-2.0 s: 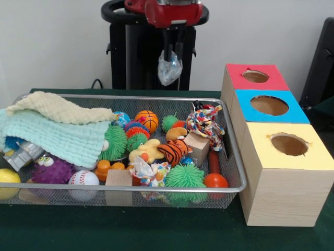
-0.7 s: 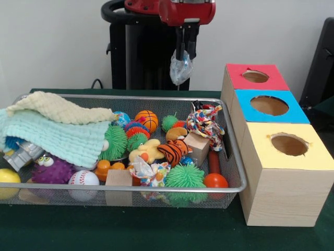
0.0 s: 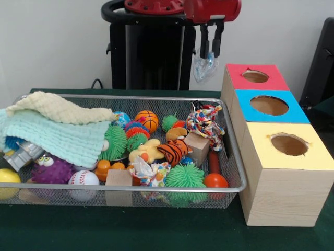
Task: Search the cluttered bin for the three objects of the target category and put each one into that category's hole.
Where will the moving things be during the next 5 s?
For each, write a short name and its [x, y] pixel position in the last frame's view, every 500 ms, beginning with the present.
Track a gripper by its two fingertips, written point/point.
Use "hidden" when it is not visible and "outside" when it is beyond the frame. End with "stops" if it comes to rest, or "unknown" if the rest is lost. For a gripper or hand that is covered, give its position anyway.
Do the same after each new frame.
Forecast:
crumpled clear plastic wrapper: [205, 66] [210, 72] [214, 79] [215, 80] [217, 81] [222, 82] [233, 82] [246, 80] [251, 79] stops
gripper: [210, 57]/[207, 57] [215, 63]/[212, 63] [219, 69]/[216, 69] [220, 70]/[217, 70] [221, 71]/[218, 71] [224, 72]/[221, 73] [238, 71]/[235, 71] [251, 69]/[249, 70] [256, 68]/[254, 68] stops

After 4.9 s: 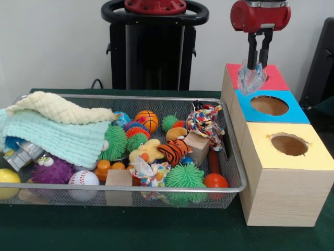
crumpled clear plastic wrapper: [252, 78] [253, 77] [255, 76] [252, 75] [252, 75] [252, 78] [252, 83] [257, 83] [259, 83] [261, 82] [262, 82]
gripper: [257, 67]/[254, 68] [259, 66]/[256, 67] [261, 66]/[258, 66] [257, 65]/[254, 65] [257, 65]/[254, 65] [257, 67]/[254, 68] [257, 74]/[255, 74] [263, 74]/[260, 74] [265, 73]/[263, 73] [268, 72]/[265, 72] [269, 72]/[266, 72]

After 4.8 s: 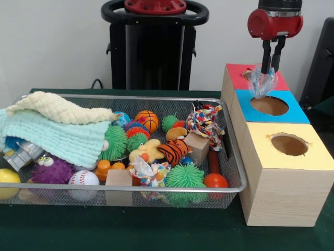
crumpled clear plastic wrapper: [262, 82] [262, 82] [262, 82] [264, 82] [266, 85] [265, 86] [265, 86] [265, 88] [268, 93] [272, 96] [273, 97]
gripper: [269, 72]/[266, 72] [269, 72]/[266, 72] [269, 72]/[267, 72] [271, 72]/[268, 72] [272, 76]/[270, 76] [272, 76]/[269, 77] [272, 76]/[269, 77] [271, 79]/[268, 79] [273, 84]/[271, 84] [278, 88]/[276, 88] [286, 88]/[274, 91]

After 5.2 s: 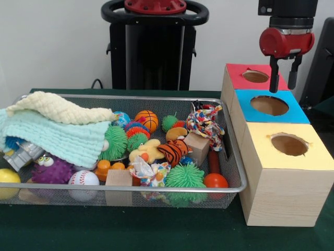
gripper: [287, 88]/[274, 91] [286, 88]/[274, 91] [284, 82]/[271, 84] [259, 74]/[243, 74] [221, 68]/[203, 66] [189, 66]/[169, 62] [144, 77]/[123, 73] [147, 92]/[127, 89] [179, 101]/[159, 101] [192, 106]/[173, 107] [199, 119]/[181, 120]

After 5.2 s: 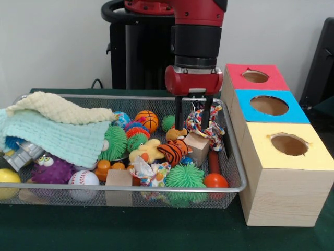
gripper: [199, 127]/[181, 128] [195, 138]/[177, 139] [185, 142]/[167, 143] [178, 148]/[161, 149] [179, 162]/[163, 163] [179, 165]/[163, 166] [182, 164]/[165, 165] [189, 160]/[171, 161] [198, 161]/[180, 163] [201, 160]/[183, 162] [196, 156]/[179, 157]

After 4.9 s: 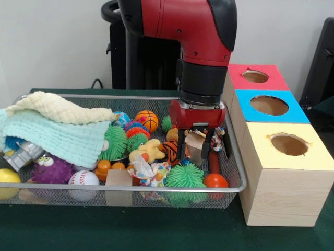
orange striped plush tiger: [174, 151] [174, 149] [174, 149] [174, 149] [174, 150] [176, 154] [184, 154] [188, 154] [190, 154] [190, 153] [185, 149]
wooden cube: [197, 147] [197, 148] [197, 148] [197, 148] [198, 148] [199, 147] [202, 145] [203, 144] hidden [204, 145] [202, 146]
gripper: [198, 156]/[181, 158] [185, 161]/[169, 161] [183, 162]/[166, 162] [181, 164]/[164, 164] [176, 168]/[159, 168] [182, 173]/[164, 176] [193, 174]/[176, 178] [197, 176]/[184, 179] [195, 176]/[195, 176] [195, 175]/[195, 175] [190, 167]/[190, 167]

